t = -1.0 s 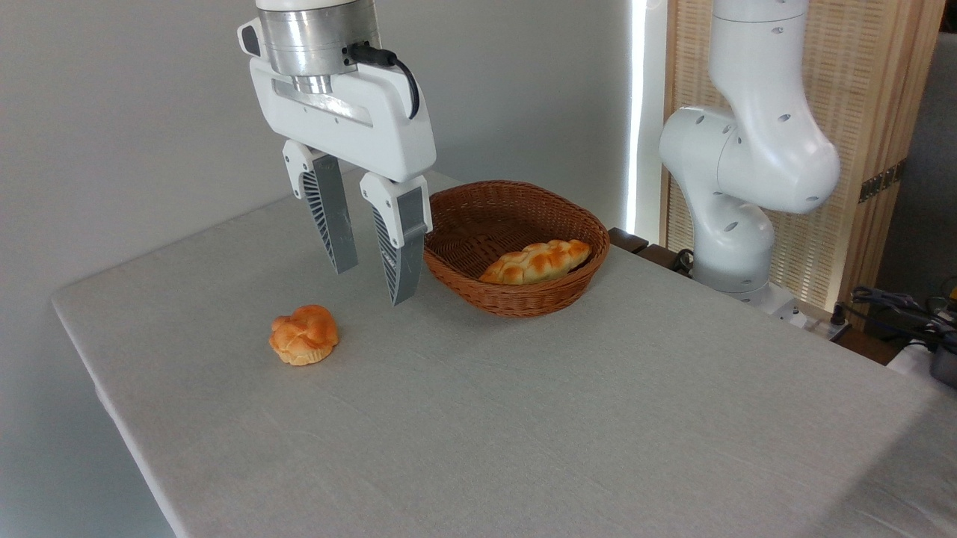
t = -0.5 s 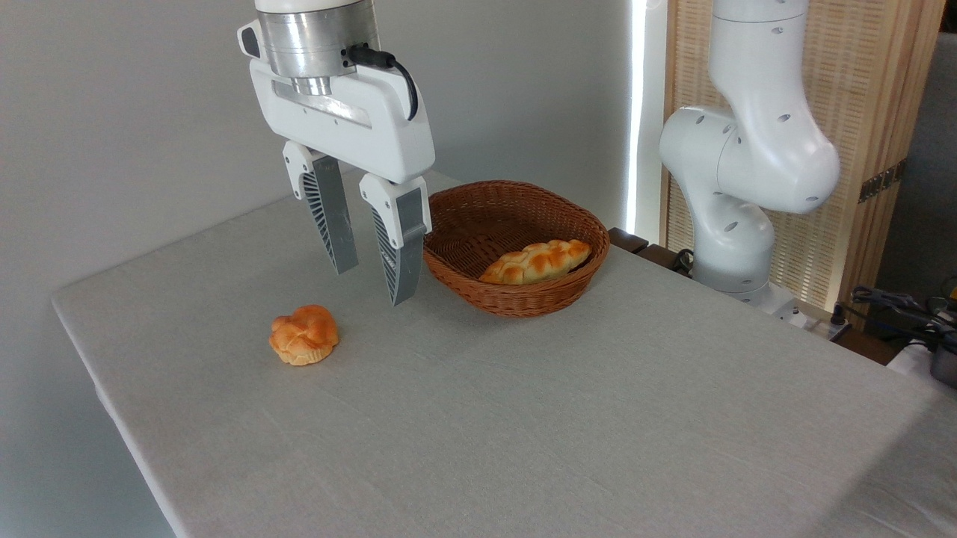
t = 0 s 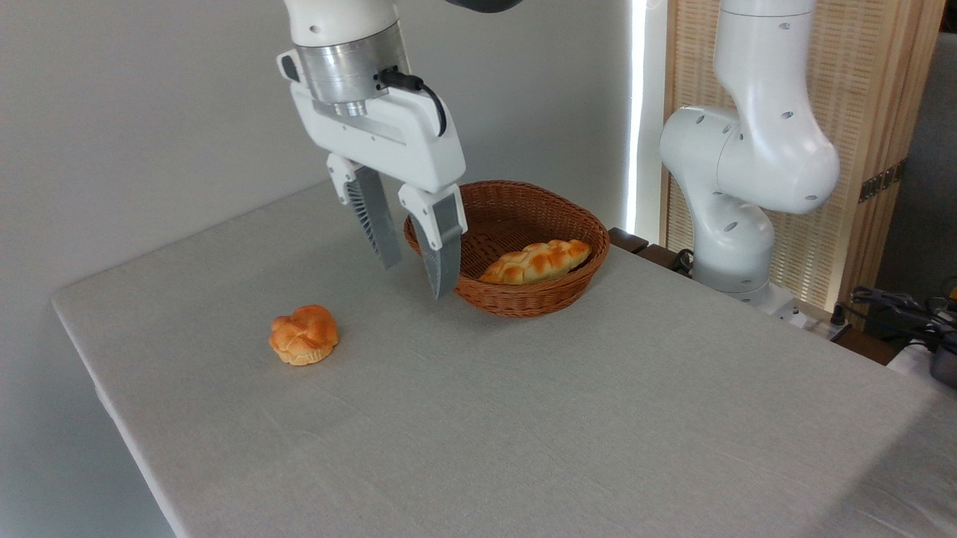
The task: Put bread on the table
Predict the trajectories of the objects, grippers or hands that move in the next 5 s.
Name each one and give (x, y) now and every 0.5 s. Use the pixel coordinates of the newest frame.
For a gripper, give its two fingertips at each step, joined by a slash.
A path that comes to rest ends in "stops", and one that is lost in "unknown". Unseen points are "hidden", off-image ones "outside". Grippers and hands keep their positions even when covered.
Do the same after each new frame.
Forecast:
long braided bread: (535, 265) (535, 265) (535, 265) (535, 265) (535, 265) (535, 265) (535, 265) (534, 266) (533, 261) (531, 253) (464, 187)
robot gripper: (393, 265)/(444, 296) (481, 209)/(525, 238) (491, 233)/(529, 261) (498, 247)/(531, 274) (495, 248)/(528, 275) (497, 249)/(529, 275) (506, 254)/(534, 277) (514, 258)/(539, 279) (517, 254)/(538, 271) (517, 244)/(534, 257) (452, 178)/(470, 191)

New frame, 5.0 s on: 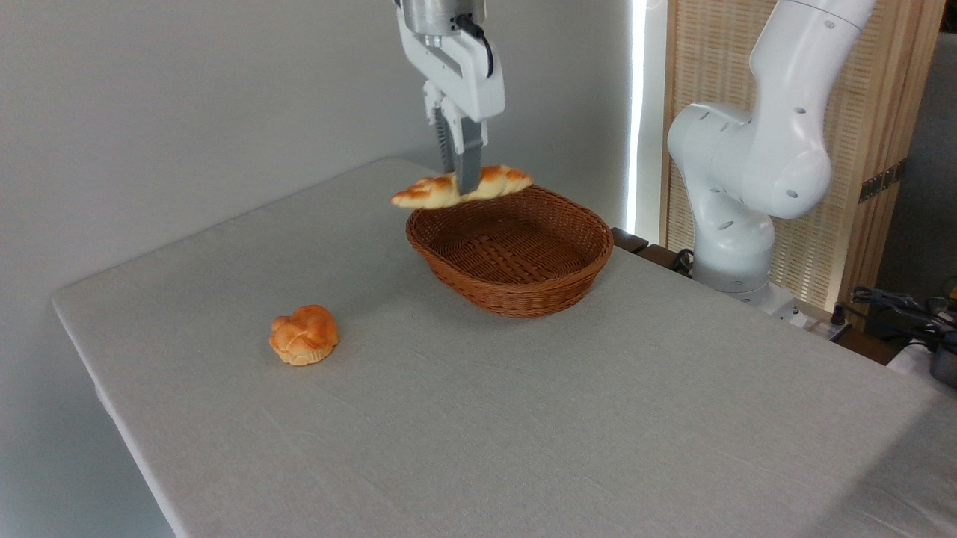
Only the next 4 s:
long braided bread: (464, 187) (384, 309) (384, 353) (395, 383) stops
robot gripper: (452, 178)/(470, 191) (377, 297)/(396, 314) (371, 329)/(396, 352) (357, 322)/(396, 355) (354, 291)/(403, 326) (353, 257)/(411, 290) (347, 246)/(405, 279) (354, 246)/(410, 278) (357, 250)/(410, 279)

